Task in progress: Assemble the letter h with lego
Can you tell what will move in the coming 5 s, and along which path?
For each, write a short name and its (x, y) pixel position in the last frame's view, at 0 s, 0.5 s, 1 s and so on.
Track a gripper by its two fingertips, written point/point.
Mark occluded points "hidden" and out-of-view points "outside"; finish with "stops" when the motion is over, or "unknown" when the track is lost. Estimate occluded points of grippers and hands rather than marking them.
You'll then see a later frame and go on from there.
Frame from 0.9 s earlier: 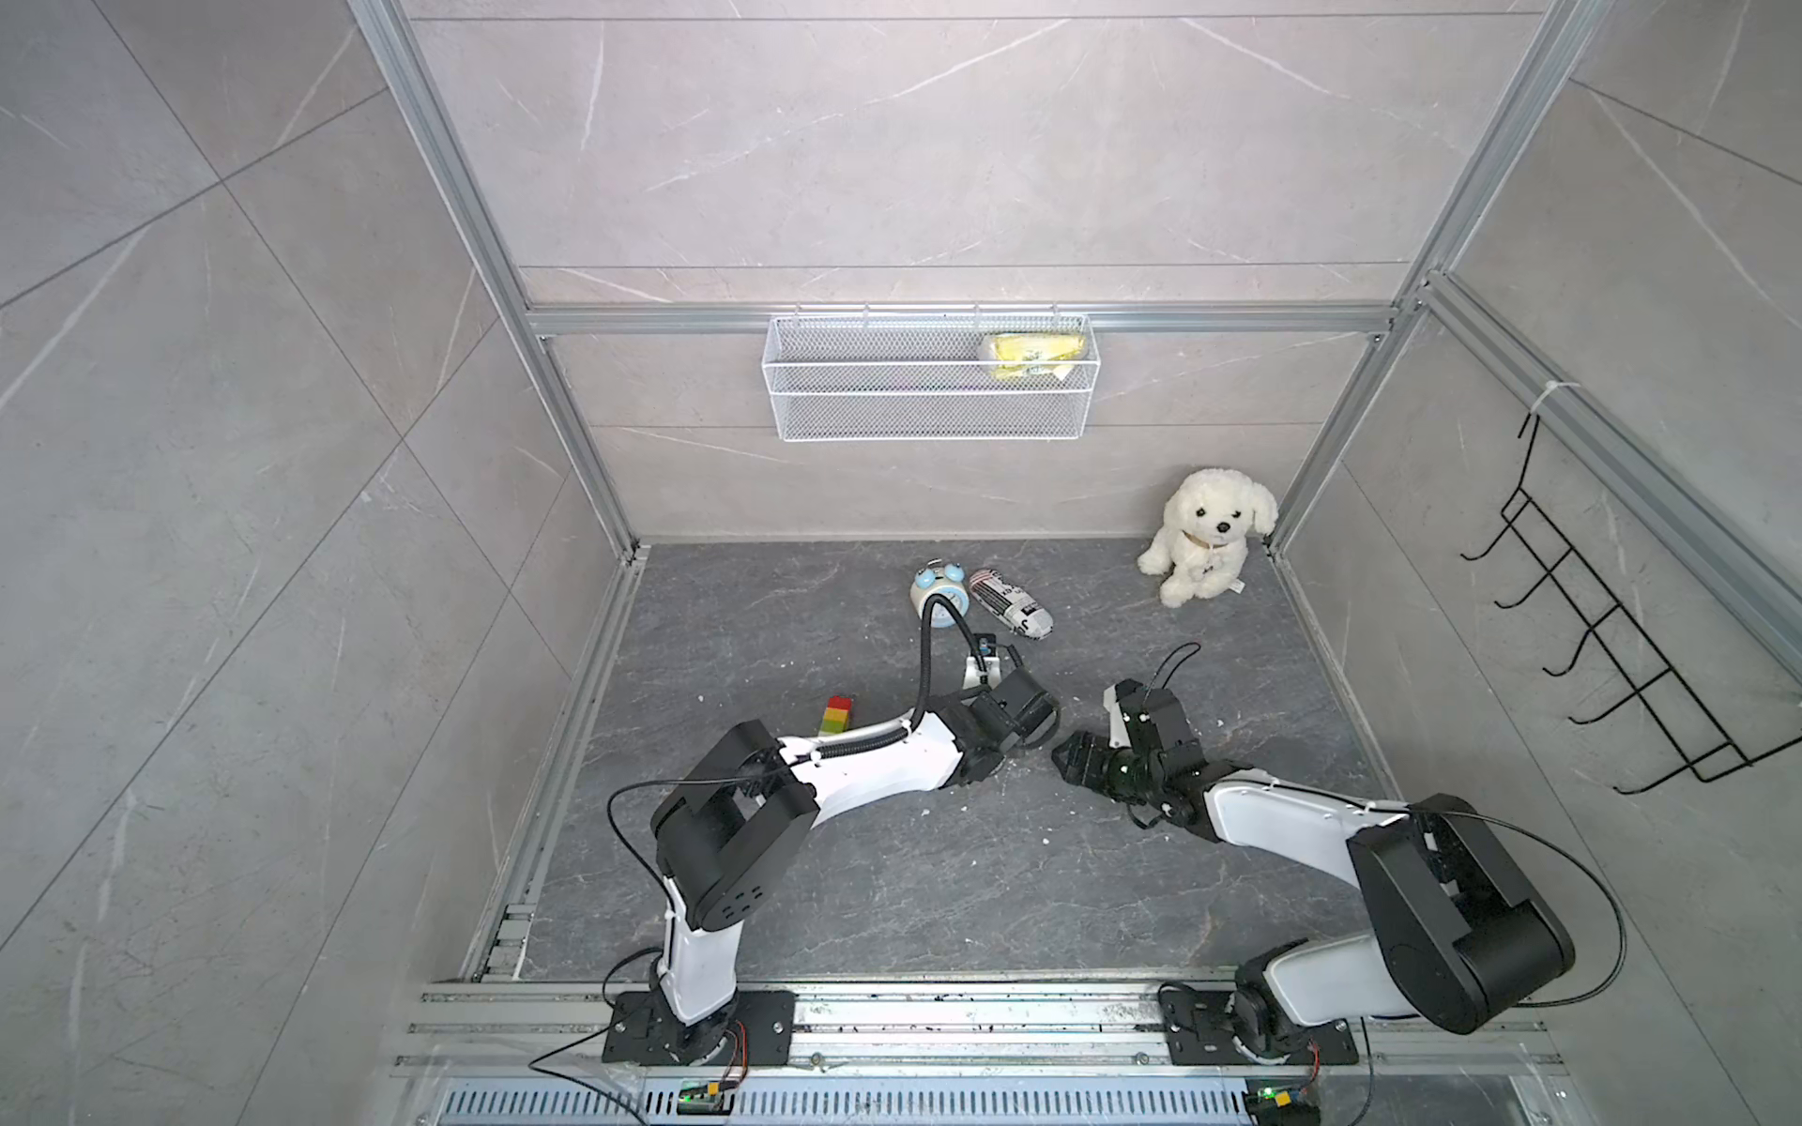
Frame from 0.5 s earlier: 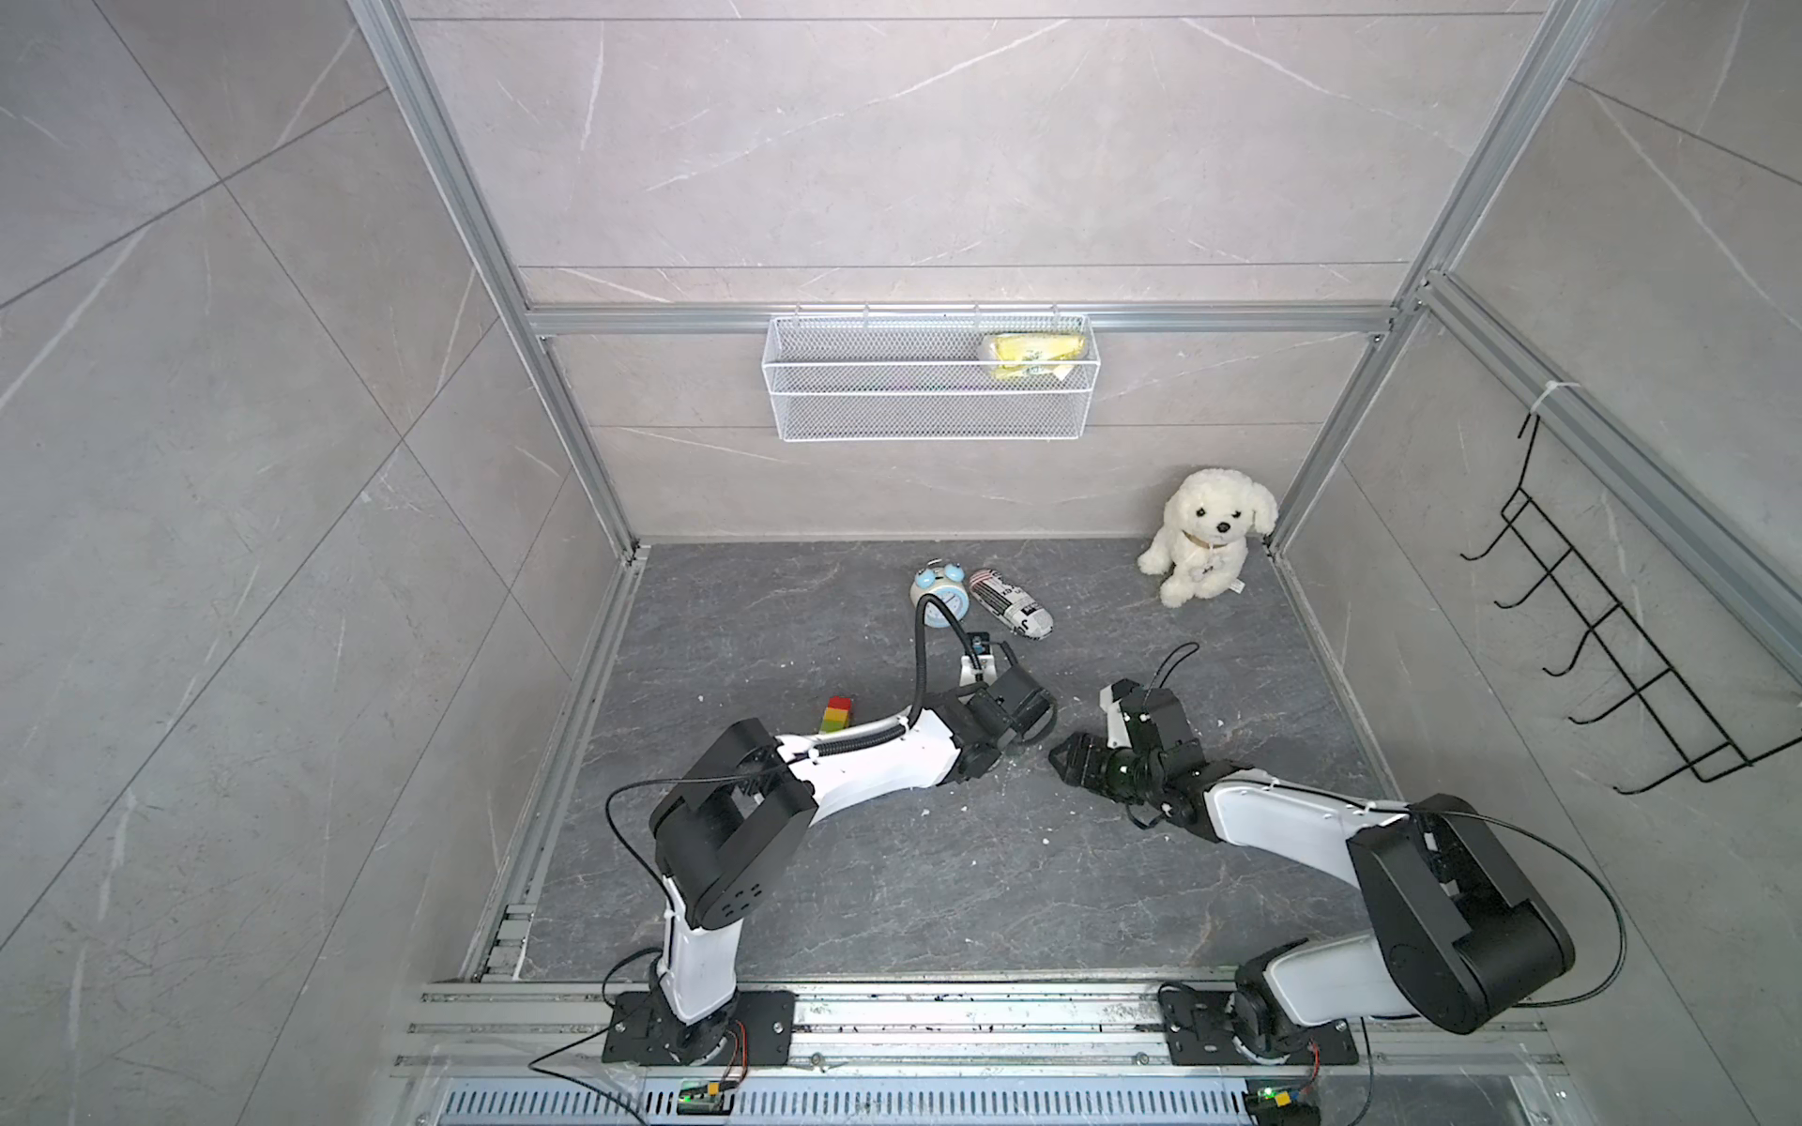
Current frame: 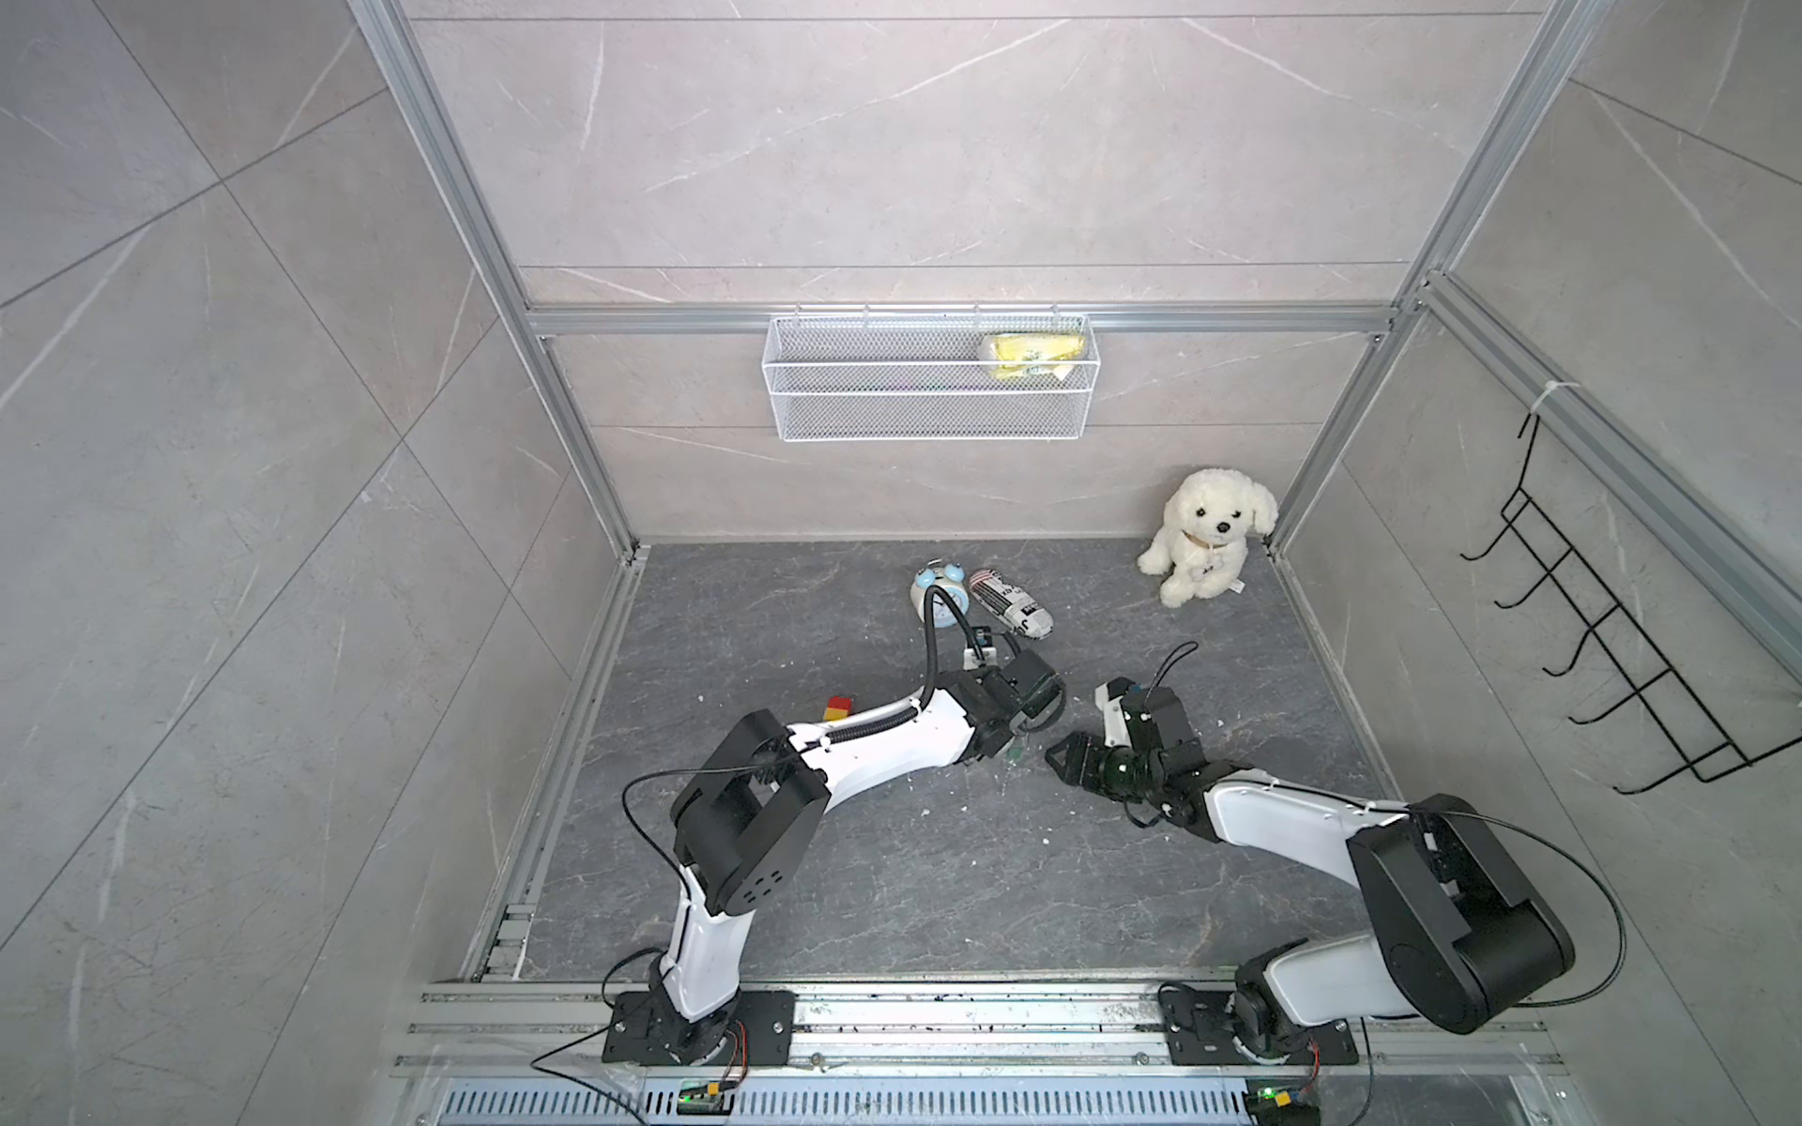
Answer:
robot's left gripper: (977, 719)/(989, 718) (984, 713)/(995, 712) (987, 709)/(998, 709) (987, 709)/(998, 708) (968, 720)/(1005, 720) (957, 710)/(1020, 711) (852, 748)/(923, 744) (846, 733)/(916, 725) stops
robot's right gripper: (1046, 755)/(1075, 765) (1047, 753)/(1076, 763) (1048, 749)/(1078, 759) (1054, 744)/(1087, 755) (1054, 742)/(1091, 754) (1058, 737)/(1099, 747) (1031, 700)/(1065, 701) (1036, 742)/(1078, 720) (1022, 749)/(1050, 708) (1013, 752)/(1033, 708) (1011, 740)/(1025, 710)

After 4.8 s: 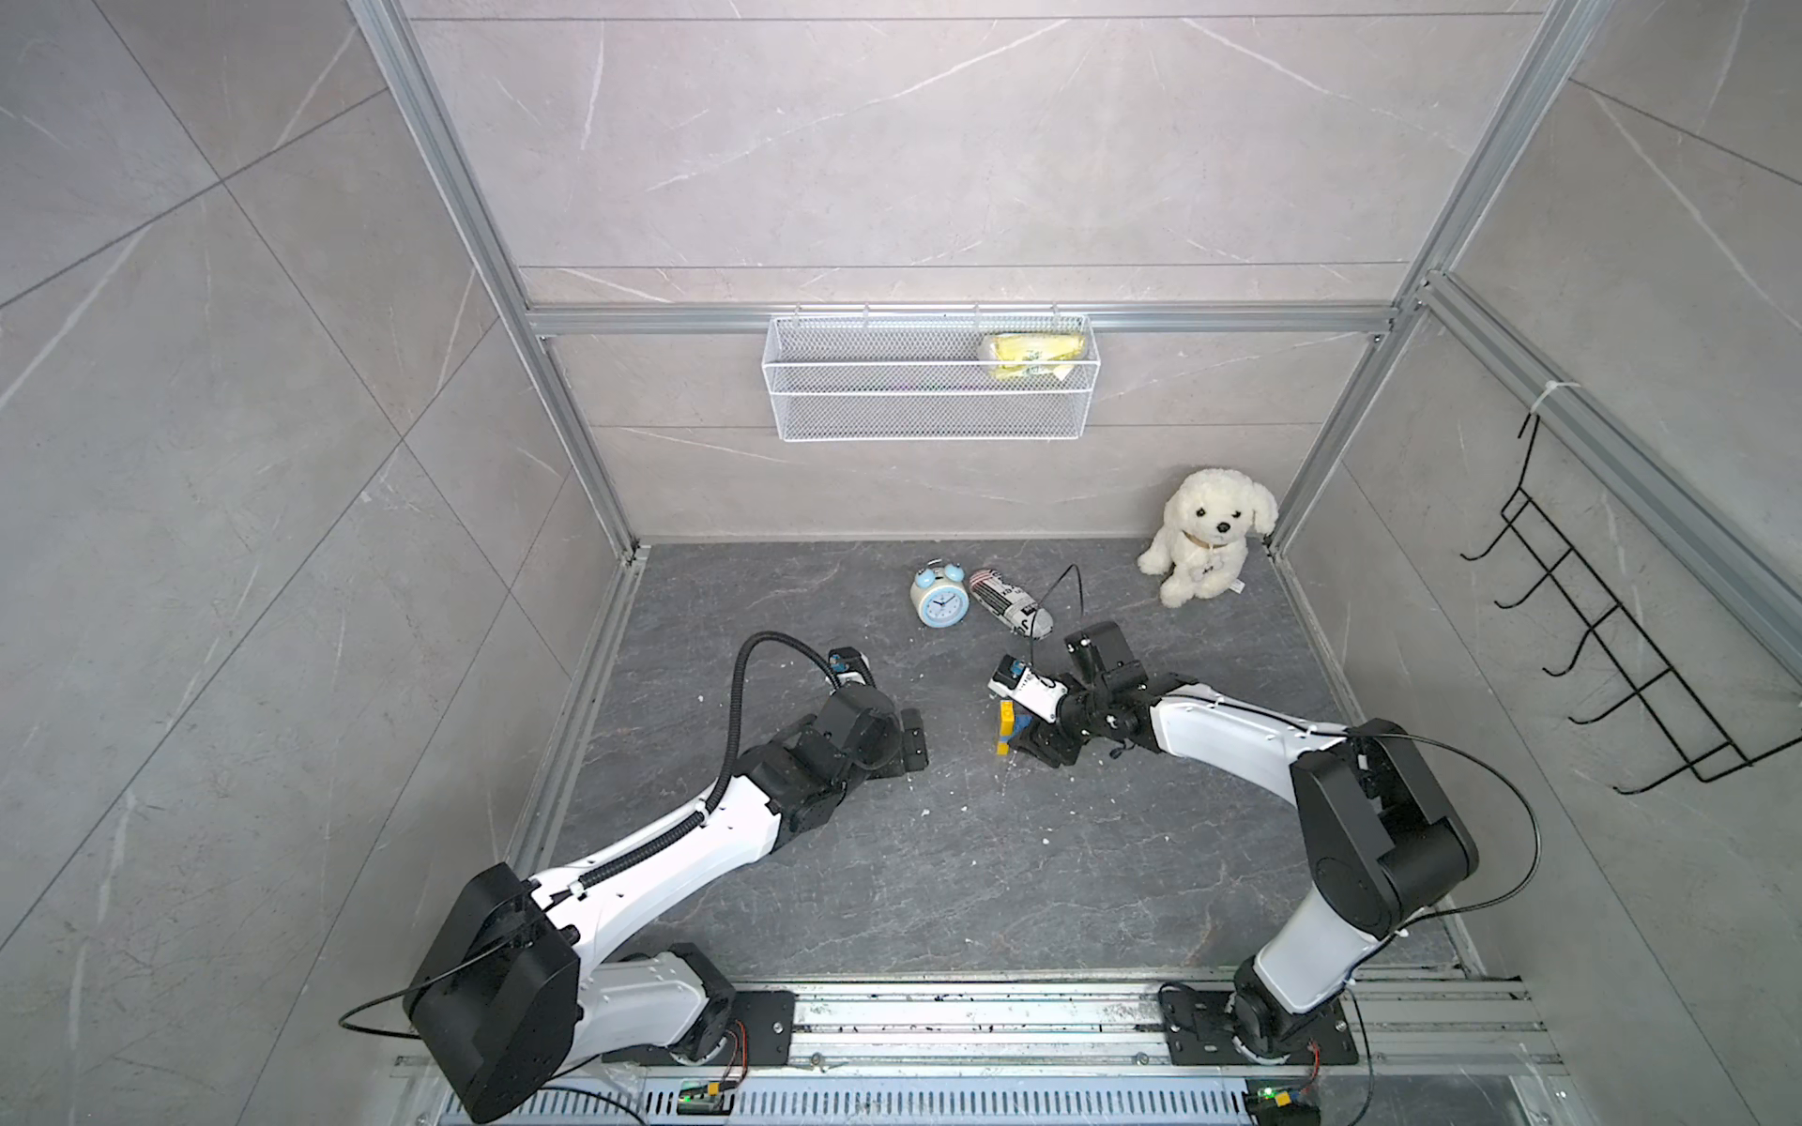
yellow, blue and green lego assembly: (1022, 732) (1018, 732) (1014, 732) (969, 721) (944, 727) (942, 752) stops
robot's left gripper: (851, 733)/(920, 725) (852, 733)/(921, 725) (849, 736)/(918, 727) (805, 736)/(874, 715) (794, 739)/(861, 714) (794, 739)/(861, 713) (793, 739)/(861, 713) (754, 717)/(824, 683) (602, 735)/(663, 685) (640, 741)/(706, 713) (671, 722)/(738, 707)
robot's right gripper: (1011, 744)/(1026, 710) (1007, 747)/(1024, 709) (1011, 741)/(1020, 723) (960, 715)/(969, 707) (931, 724)/(940, 725) (933, 745)/(953, 748) (943, 744)/(986, 746) (1090, 666)/(1160, 674) (1171, 687)/(1247, 699) (1155, 697)/(1225, 705) (1148, 677)/(1218, 684)

